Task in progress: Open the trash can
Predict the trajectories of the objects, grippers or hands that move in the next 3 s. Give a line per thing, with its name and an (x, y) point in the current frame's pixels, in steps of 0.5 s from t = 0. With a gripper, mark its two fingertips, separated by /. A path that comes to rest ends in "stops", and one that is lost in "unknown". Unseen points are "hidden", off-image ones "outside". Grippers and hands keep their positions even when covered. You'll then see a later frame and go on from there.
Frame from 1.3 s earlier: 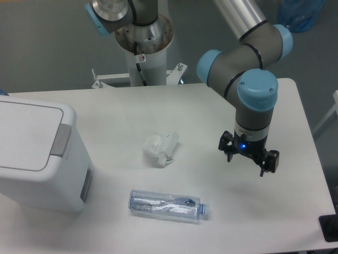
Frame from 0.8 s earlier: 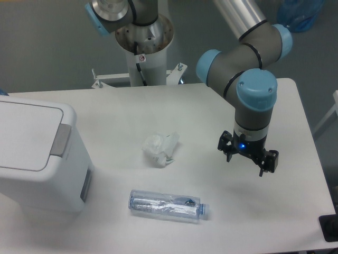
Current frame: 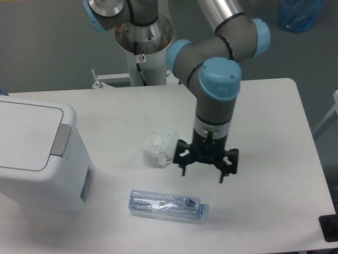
gripper: (222, 180)/(188, 173) (168, 177)/(129, 167) (117, 168)/(78, 153) (107, 160)/(69, 145) (104, 159)/(67, 144) (104, 159)/(66, 144) (121, 161)/(83, 147)

